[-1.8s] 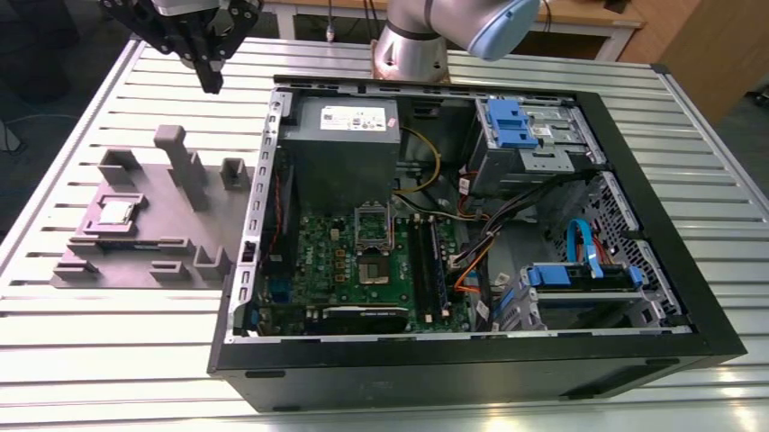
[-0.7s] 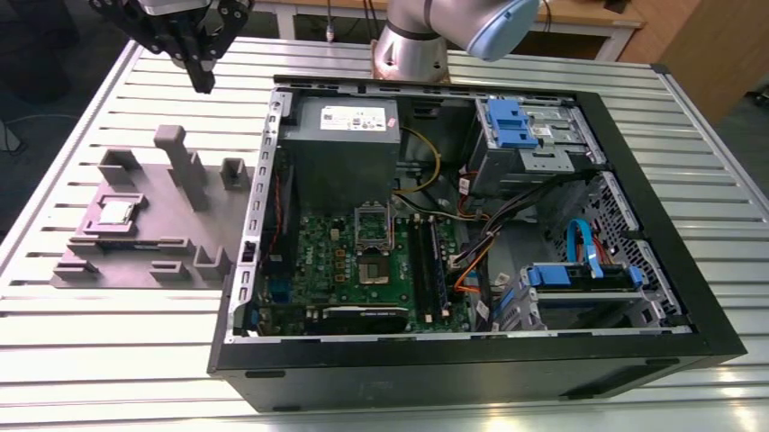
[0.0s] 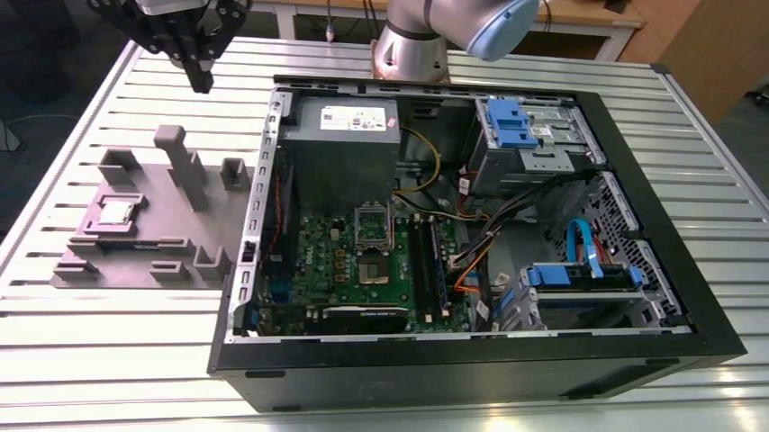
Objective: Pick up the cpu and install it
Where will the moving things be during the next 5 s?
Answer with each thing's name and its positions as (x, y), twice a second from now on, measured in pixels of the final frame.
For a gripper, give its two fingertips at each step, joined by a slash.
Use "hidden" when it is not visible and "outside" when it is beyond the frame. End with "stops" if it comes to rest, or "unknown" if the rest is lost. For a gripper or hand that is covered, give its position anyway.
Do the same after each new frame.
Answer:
gripper: (206, 94)/(206, 94) (205, 95)/(204, 94) (203, 95)/(203, 95) (202, 95)/(202, 95) (201, 95)/(200, 95) (198, 95)/(198, 95) (195, 95)/(195, 95) (193, 95)/(192, 95) (190, 95)/(190, 95) stops

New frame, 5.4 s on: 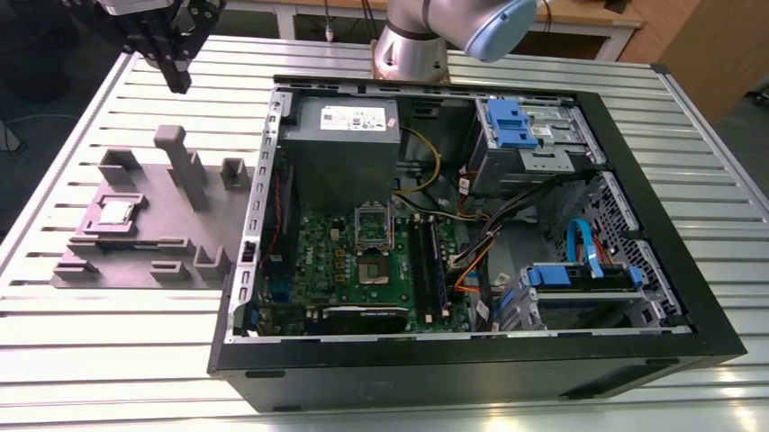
gripper: (184, 95)/(183, 95) (182, 95)/(181, 95) (179, 95)/(179, 95) (177, 95)/(177, 95) (175, 95)/(175, 95) (173, 95)/(173, 95) (171, 95)/(171, 95) (169, 95)/(169, 95) (167, 95)/(167, 95) (164, 95)/(163, 95) (161, 95)/(160, 95)

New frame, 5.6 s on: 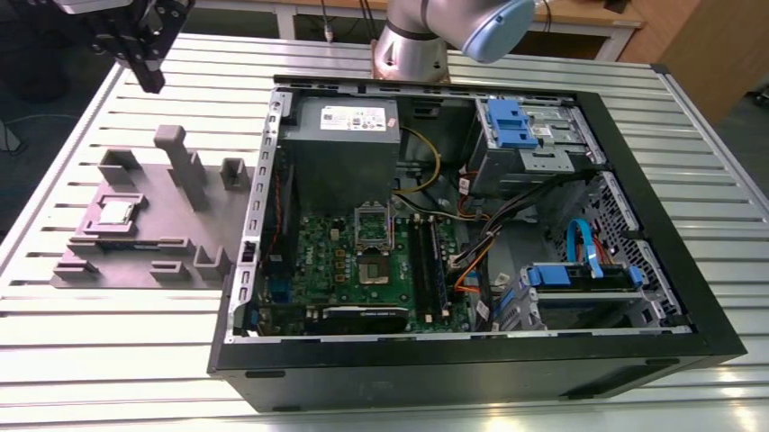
gripper: (158, 95)/(157, 95) (156, 95)/(155, 95) (154, 96)/(153, 95) (151, 96)/(151, 96) (150, 96)/(149, 96) (148, 96)/(147, 96) (145, 96)/(145, 96) (142, 96)/(141, 96) stops

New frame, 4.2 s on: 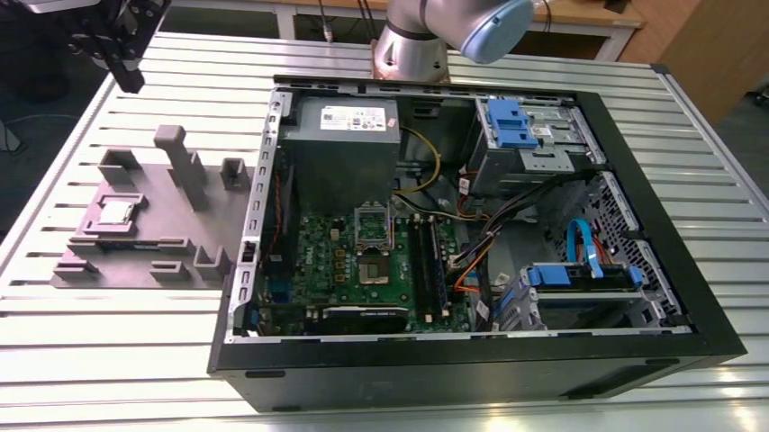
gripper: (138, 96)/(137, 96) (137, 96)/(137, 96) (137, 96)/(136, 96) (135, 94)/(135, 94) (131, 93)/(131, 92) (126, 92)/(125, 92) (116, 93)/(116, 93) (105, 94)/(104, 94) (90, 95)/(89, 95) (76, 97)/(75, 97) (63, 99)/(62, 99)

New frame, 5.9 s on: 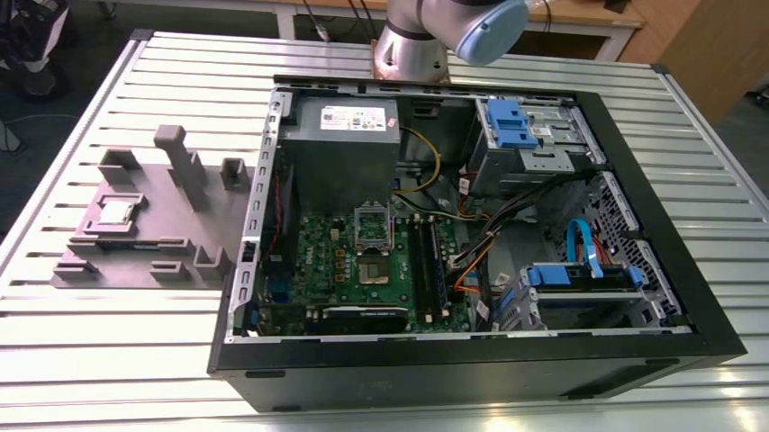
gripper: (48, 98)/(47, 98) (37, 98)/(37, 98) (32, 98)/(31, 98) (31, 98)/(31, 98) (31, 98)/(31, 98) (38, 99)/(24, 98) (47, 99)/(14, 96) (54, 98)/(2, 94) (56, 99)/(1, 96) (56, 101)/(2, 99) (59, 105)/(5, 104)

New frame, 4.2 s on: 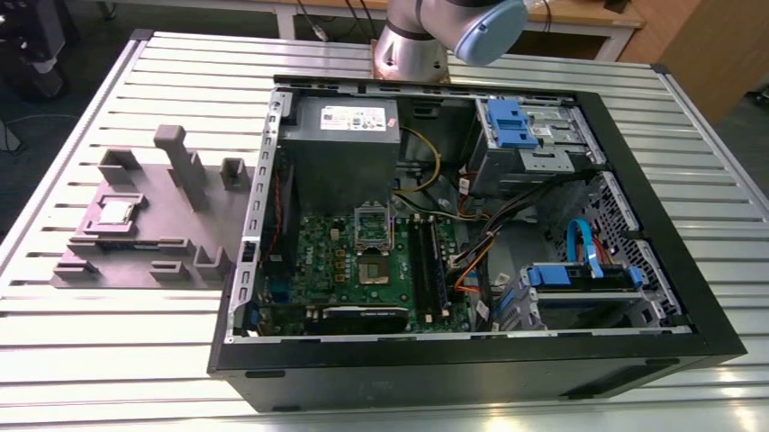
gripper: (56, 100)/(1, 97) (57, 102)/(2, 100) (61, 114)/(7, 113) (63, 125)/(10, 124) (68, 131)/(16, 130) (83, 143)/(33, 143) (87, 146)/(37, 146) stops

